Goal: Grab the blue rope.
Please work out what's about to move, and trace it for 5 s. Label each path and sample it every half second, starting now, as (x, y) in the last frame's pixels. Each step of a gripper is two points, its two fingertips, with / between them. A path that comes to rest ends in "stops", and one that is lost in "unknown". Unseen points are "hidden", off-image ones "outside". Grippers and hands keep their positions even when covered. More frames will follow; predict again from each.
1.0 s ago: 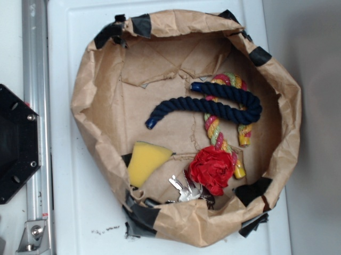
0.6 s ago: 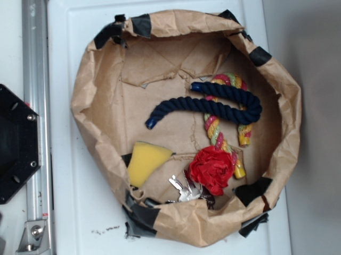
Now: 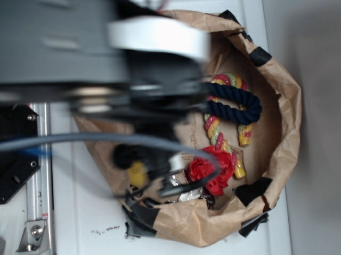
dark blue rope: (209, 105) (209, 105) (210, 106) (207, 109) (201, 112) (200, 110) (200, 110) (200, 110) (201, 108) (193, 110) (180, 114)
multicolored rope: (226, 118) (226, 118) (226, 118) (223, 120) (218, 122) stops
crumpled red paper: (212, 169) (212, 169) (212, 169) (209, 171) (204, 173) (206, 174) (206, 174) (206, 174) (206, 174) (207, 174) (209, 175)
yellow sponge: (146, 161) (146, 161) (146, 161) (146, 161) (146, 161) (146, 161) (146, 161) (146, 161) (146, 161) (148, 164) (151, 170)
black robot gripper: (125, 104)/(176, 93) (184, 101)/(226, 88) (212, 102)/(248, 87) (212, 108)/(240, 99) (205, 109)/(224, 102) (170, 100)/(220, 95) (178, 98)/(227, 91) (198, 102)/(238, 90) (207, 102)/(241, 89) (207, 100)/(222, 95) (194, 101)/(209, 96)

